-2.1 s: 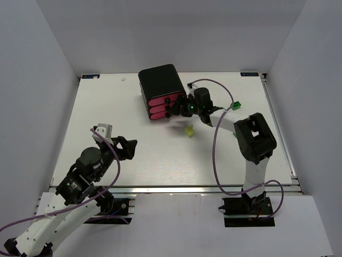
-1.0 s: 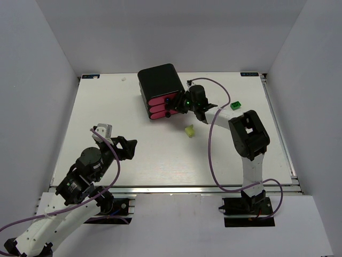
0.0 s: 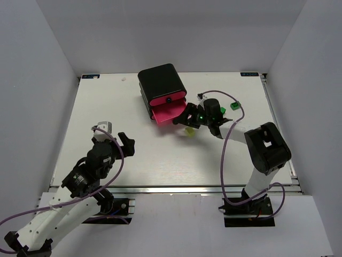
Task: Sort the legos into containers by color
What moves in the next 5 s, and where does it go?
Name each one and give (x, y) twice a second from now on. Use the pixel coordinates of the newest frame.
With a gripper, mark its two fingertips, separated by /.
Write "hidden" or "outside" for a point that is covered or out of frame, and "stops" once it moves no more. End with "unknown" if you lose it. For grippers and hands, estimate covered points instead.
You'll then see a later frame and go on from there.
lime square lego brick: hidden hidden hidden hidden (107, 146) (108, 145) (116, 124) (132, 107) hidden hidden hidden
robot's left gripper: (116, 142)/(133, 140) (118, 147)/(120, 146) (108, 151)/(119, 141) (102, 145)/(109, 133) (102, 150)/(108, 138) (103, 150)/(106, 143) (107, 138)/(111, 133) (132, 114)/(136, 112) (161, 107)/(167, 108) (161, 103)/(168, 105) (160, 109)/(167, 111)
robot's right gripper: (174, 120)/(183, 123) (184, 128)/(188, 126) (191, 141)/(193, 129) (195, 142)/(197, 129) (196, 142)/(198, 128) (197, 142)/(199, 128) (198, 140)/(200, 128) (200, 132)/(200, 132) (205, 128)/(205, 128) stops

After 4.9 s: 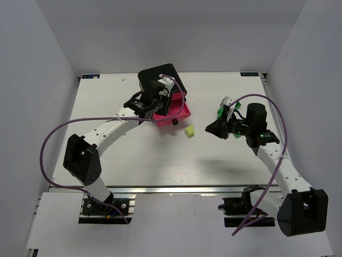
lime rectangular lego brick: (190, 131) (190, 131) (190, 131) (190, 131) (190, 131) hidden hidden (189, 133) (189, 142) (186, 146) (186, 145)
small pale lime lego piece: (191, 134) (191, 134) (191, 134) (191, 134) hidden hidden hidden hidden hidden (189, 148) (189, 147)
robot's left gripper: (161, 106)/(168, 109) (158, 109)/(165, 111) (157, 109)/(166, 112) (155, 110)/(157, 111) (121, 137)/(137, 140) (119, 137)/(135, 140) (119, 137)/(135, 140) (121, 137)/(136, 141) (145, 143)/(155, 145) (169, 145)/(177, 144) (181, 146)/(189, 145)
robot's right gripper: (205, 129)/(206, 127) (205, 130)/(206, 127) (204, 131)/(206, 127) (201, 133)/(206, 127) (191, 138)/(201, 130) (186, 133)/(197, 126) (185, 133)/(193, 129) (186, 133)/(191, 130) (188, 146)/(191, 141) (187, 151)/(187, 144) (185, 148)/(185, 141)

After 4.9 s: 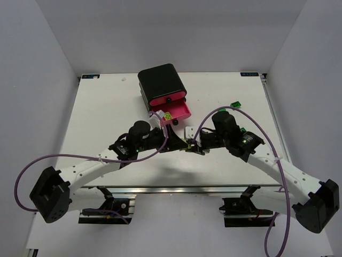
lime rectangular lego brick: (185, 145) (186, 145) (186, 145) (186, 144) (187, 144) (186, 143) (178, 138) (164, 131) (159, 135) (159, 133) hidden
small pale lime lego piece: (189, 147) (190, 148) (190, 148) (190, 147) (191, 146) (190, 146) (189, 143) (189, 130) hidden hidden (177, 115)
robot's left gripper: (179, 146)/(187, 145) (183, 143)/(191, 142) (183, 142)/(190, 141) (184, 142)/(188, 142) (184, 142)/(189, 142) (183, 142)/(188, 142) (180, 140)/(185, 139) (159, 129)/(166, 128) (155, 133)/(161, 133) (155, 130)/(161, 130) (161, 123)/(168, 124)
robot's right gripper: (185, 150)/(185, 142) (187, 149)/(187, 141) (187, 148)/(187, 141) (187, 148)/(187, 141) (187, 149)/(187, 138) (187, 149)/(187, 138) (186, 147)/(186, 139) (188, 134)/(190, 128) (174, 109)/(178, 104) (174, 112)/(180, 107) (192, 109)/(192, 109)

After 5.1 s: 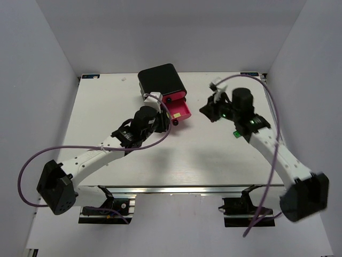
pink drawer with black knob: (170, 112) (170, 112) (170, 112) (170, 112) (170, 112) (170, 112) (170, 111) (169, 110) (166, 105) (165, 103) (165, 103)
lime square lego brick: (167, 116) hidden hidden hidden (167, 116) (167, 116) (167, 115) (165, 112) (164, 108) hidden hidden
lime rectangular lego brick: hidden hidden hidden hidden (179, 110) (179, 110) (178, 109) (177, 105) (175, 102) hidden hidden
small pale lime lego piece: (177, 115) (177, 115) hidden hidden (177, 115) (177, 115) (176, 114) (175, 110) (173, 107) hidden hidden
robot's left gripper: (163, 119)/(170, 120) (175, 102)/(181, 105) (174, 102)/(180, 106) (173, 98)/(183, 105) (169, 101)/(169, 101) (133, 136)/(148, 142) (129, 139)/(144, 147) stops
robot's right gripper: (199, 110)/(199, 110) (203, 120)/(205, 117) (202, 124)/(205, 119) (201, 127)/(205, 120) (200, 130)/(200, 130) (190, 125)/(191, 124) (184, 119)/(184, 119) (182, 117)/(182, 117) (177, 108)/(177, 108) (178, 104)/(178, 104) (176, 117)/(182, 114)

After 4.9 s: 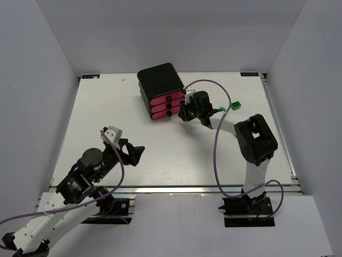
pink drawer with black knob: (165, 109) (165, 109) (165, 109) (165, 109) (165, 109) (165, 109) (170, 111) (174, 115) stops
robot's right gripper: (179, 115)/(181, 114) (170, 118)/(177, 116) (168, 117)/(173, 116) (170, 117)/(175, 118) (167, 114)/(172, 117) (167, 113)/(169, 115) (171, 116)/(173, 118) (178, 123)/(182, 125) (184, 125)/(191, 125) (209, 123)/(220, 115) (220, 131)/(225, 119)

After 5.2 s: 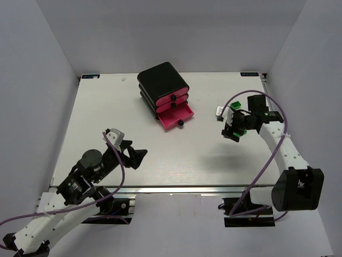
dark green lego brick: (238, 133) (238, 133) (238, 133) (238, 133) (237, 133) (230, 133) (215, 130) hidden hidden hidden hidden
robot's right gripper: (224, 136)/(227, 121) (244, 138)/(241, 125) (245, 137)/(240, 124) (244, 135)/(240, 125) (244, 135)/(240, 128) (236, 138)/(234, 132) (209, 128)/(208, 122) (182, 117)/(181, 111) (176, 117)/(176, 111) (176, 117)/(176, 110) (176, 117)/(176, 107)

